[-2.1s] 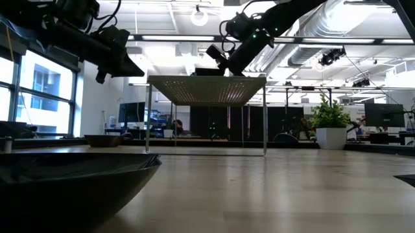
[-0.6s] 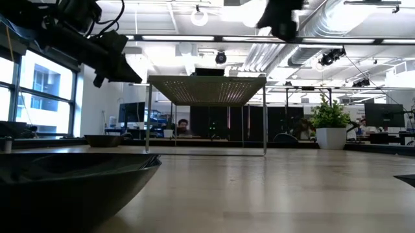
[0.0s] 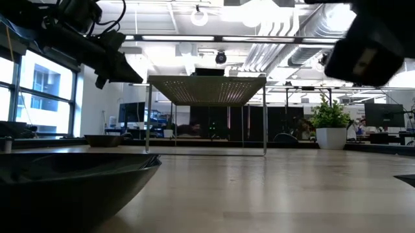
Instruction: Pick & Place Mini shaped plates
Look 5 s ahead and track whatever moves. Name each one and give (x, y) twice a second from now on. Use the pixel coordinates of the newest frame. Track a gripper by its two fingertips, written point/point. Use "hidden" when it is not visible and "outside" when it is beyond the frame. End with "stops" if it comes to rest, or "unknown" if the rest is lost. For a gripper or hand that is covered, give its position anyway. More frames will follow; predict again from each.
black square mini plate: (410, 181) (410, 181) (410, 181) (384, 177) (338, 198) (338, 198) (340, 199) (334, 199) (329, 199) (271, 81) (220, 17)
robot's left gripper: (143, 80)/(143, 80) (143, 80)/(143, 80) (143, 80)/(143, 80) (143, 80)/(143, 80) (143, 81)/(143, 81) (141, 84)/(141, 84) (139, 88)/(139, 88) stops
robot's right gripper: outside/(411, 52) outside/(413, 159) outside outside (315, 37)/(315, 39) (304, 105)/(298, 123) (316, 149)/(307, 158) (320, 167)/(312, 173) (317, 186)/(317, 186) (275, 109)/(275, 110) (236, 30)/(236, 31)

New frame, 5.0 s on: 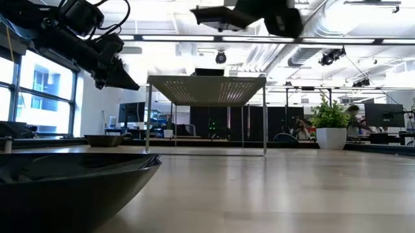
black square mini plate: (220, 17) (213, 52) (209, 63) (208, 69) stops
robot's left gripper: (139, 87)/(139, 87) (140, 85)/(140, 85) (140, 86)/(140, 86) (140, 85)/(140, 85) (140, 85)/(140, 85) (130, 91)/(130, 91) (117, 120)/(122, 119) (102, 128)/(111, 129) (97, 138)/(105, 140) (104, 130)/(106, 130) (100, 124)/(106, 125)
robot's right gripper: (236, 30)/(236, 31) (221, 54)/(222, 55) (223, 62)/(223, 62) (217, 65)/(220, 68) (220, 56)/(225, 61) (223, 41)/(223, 42) (226, 42)/(226, 42) (233, 43)/(233, 43) (237, 37)/(237, 38) stops

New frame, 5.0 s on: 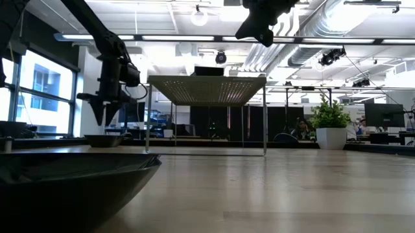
black square mini plate: (104, 140) (104, 140) (107, 141) (112, 137) (126, 110) (161, 58) (190, 44) (206, 65) (208, 70) stops
robot's left gripper: (100, 124)/(106, 125) (93, 131)/(100, 133) (97, 136)/(104, 137) (101, 139)/(101, 139) (116, 108)/(116, 108) (155, 54)/(155, 54) (178, 50)/(178, 50) (192, 70)/(192, 70) stops
robot's right gripper: (237, 37)/(237, 37) (237, 37)/(237, 37) (237, 37)/(237, 37) (237, 37)/(237, 37) (239, 39)/(239, 39) (249, 29)/(249, 29) stops

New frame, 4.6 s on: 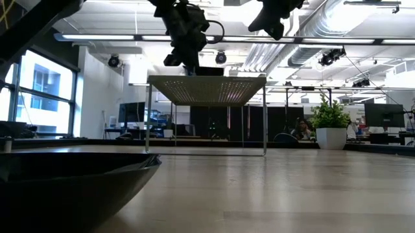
robot's left gripper: (194, 72)/(197, 69) (195, 70)/(196, 70) (194, 71)/(198, 67) (193, 68)/(196, 64) (210, 32)/(210, 32) (209, 17)/(209, 17) (175, 12)/(175, 12) (108, 39)/(108, 39) (94, 124)/(95, 113) (76, 165)/(72, 149) (59, 169)/(59, 168)
robot's right gripper: (249, 30)/(249, 30) (249, 30)/(249, 30) (249, 30)/(249, 30) (247, 30)/(247, 30) (248, 26)/(248, 26) (258, 28)/(258, 28) (256, 19)/(256, 20) (257, 14)/(257, 14) (261, 10)/(261, 11) (264, 13)/(264, 13) (265, 14)/(265, 14)

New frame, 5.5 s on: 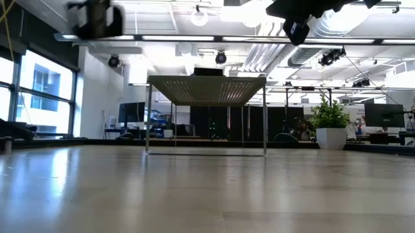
black oval mini dish: hidden (198, 6) (189, 55) (182, 74) hidden hidden hidden hidden hidden hidden hidden
robot's left gripper: outside (188, 11)/(188, 11) (178, 62)/(178, 62) (187, 77)/(187, 77) (189, 86)/(189, 86) (188, 87)/(190, 85) (188, 80)/(191, 78) (204, 57)/(204, 57) (194, 54)/(194, 54) (188, 71)/(188, 71) (180, 80)/(180, 80)
robot's right gripper: (266, 13)/(266, 13) (270, 12)/(270, 12) (261, 23)/(261, 23) (261, 28)/(261, 28) (261, 28)/(261, 28) (261, 28)/(261, 28) (261, 28)/(261, 28) (265, 16)/(265, 16) (290, 45)/(290, 45) (302, 60)/(302, 60) (307, 60)/(307, 60)

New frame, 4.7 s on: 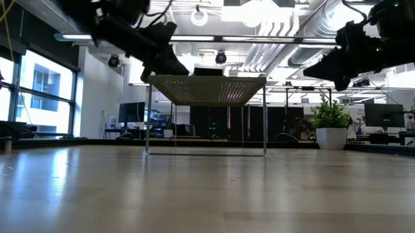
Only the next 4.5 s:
robot's left gripper: (188, 74)/(188, 74) (172, 76)/(172, 76) (143, 68)/(143, 68) (120, 79)/(120, 79) (114, 72)/(114, 72) (114, 82)/(114, 82) stops
robot's right gripper: (303, 72)/(303, 72) (313, 52)/(312, 52) (322, 51)/(321, 51) (320, 55)/(320, 56) (319, 60)/(319, 60) stops

